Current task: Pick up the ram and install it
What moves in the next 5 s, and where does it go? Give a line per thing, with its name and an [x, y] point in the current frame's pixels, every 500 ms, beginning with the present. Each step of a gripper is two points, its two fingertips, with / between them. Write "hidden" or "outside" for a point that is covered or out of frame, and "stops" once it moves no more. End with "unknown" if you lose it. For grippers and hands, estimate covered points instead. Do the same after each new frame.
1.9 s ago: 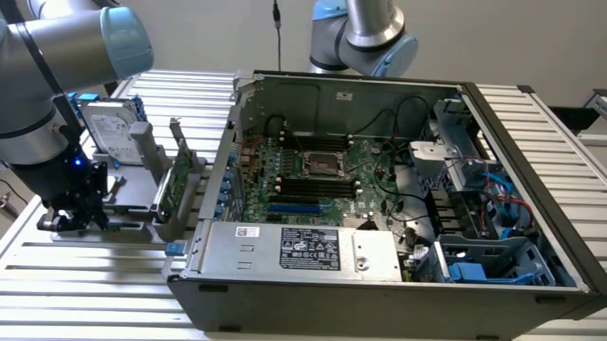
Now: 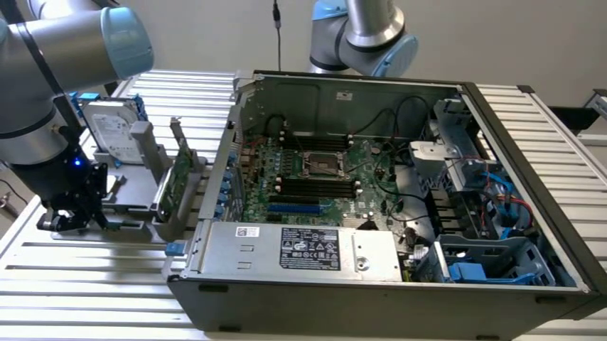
green RAM stick: [101, 225] [101, 225] [101, 225] [101, 225] [100, 225] [98, 222] [96, 219] [93, 215] [88, 208] [85, 200] [84, 191]
gripper: [99, 226]/[98, 227] [99, 226]/[98, 227] [100, 226]/[99, 227] [100, 226]/[99, 227] [99, 225]/[98, 226] [98, 223]/[96, 224] [95, 219]/[94, 221] [92, 215]/[90, 217] [87, 209]/[86, 211] [81, 200]/[80, 202] [81, 190]/[80, 192]

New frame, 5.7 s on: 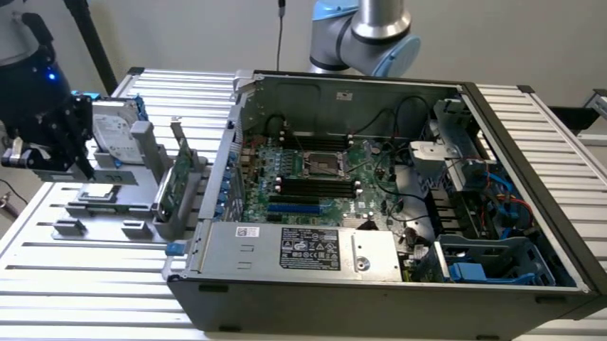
green RAM stick: [85, 175] [88, 163] [91, 152] [94, 140] [104, 132] [123, 131] [141, 131] [160, 131] [179, 131] [197, 131] [217, 131]
gripper: [84, 175]/[83, 177] [87, 163]/[86, 165] [90, 150]/[89, 152] [93, 137]/[92, 138] [104, 131]/[103, 132] [123, 130]/[122, 132] [143, 129]/[142, 131] [162, 129]/[161, 131] [181, 129]/[180, 131] [199, 130]/[199, 132] [218, 130]/[218, 132]

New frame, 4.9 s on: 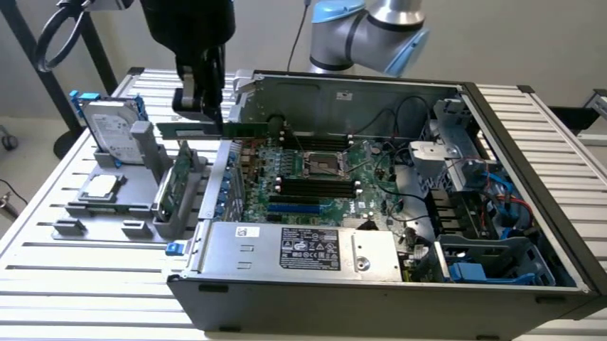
green RAM stick: [212, 131] [235, 132] [256, 132] [272, 131] [281, 129] [290, 126] [299, 123] [304, 118] [309, 115] [314, 113] [316, 116]
gripper: [214, 130]/[214, 132] [234, 130]/[233, 132] [257, 131]/[257, 133] [275, 133]/[275, 135] [284, 132]/[284, 134] [291, 127]/[291, 128] [298, 121]/[298, 122] [303, 116]/[303, 117] [308, 112]/[308, 113] [312, 111]/[312, 113] [316, 114]/[316, 116]

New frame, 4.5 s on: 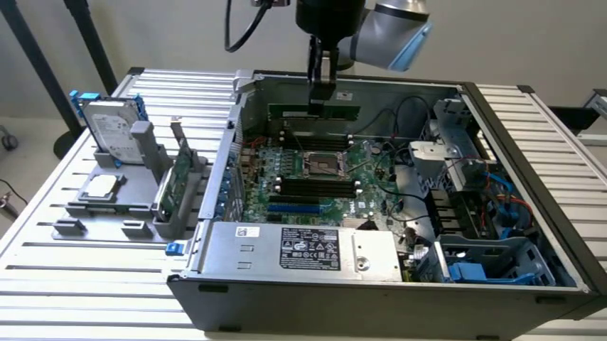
green RAM stick: [314, 113] [316, 116] [318, 119] [319, 121] [321, 124] [322, 126] stops
gripper: [312, 111]/[312, 113] [316, 114]/[316, 116] [318, 117]/[318, 119] [318, 120]/[318, 122] [319, 123]/[319, 124] [321, 125]/[320, 126] stops

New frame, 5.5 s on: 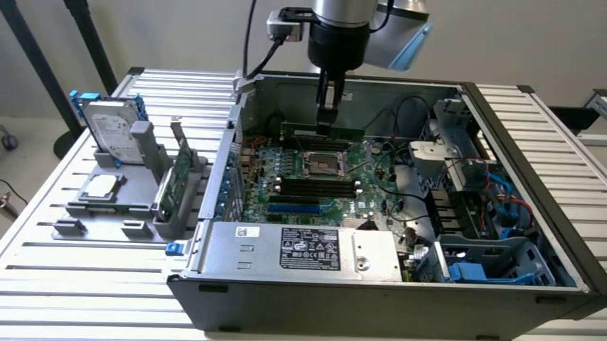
green RAM stick: [322, 134] [322, 138] [321, 143] [321, 149] [320, 155] [320, 161] [320, 166] [319, 171] [319, 174] stops
gripper: [321, 132]/[321, 133] [320, 137]/[320, 138] [320, 142]/[320, 143] [319, 148]/[319, 149] [319, 154]/[319, 156] [319, 161]/[319, 162] [318, 165]/[318, 167] [318, 169]/[318, 170] [318, 171]/[318, 173] stops

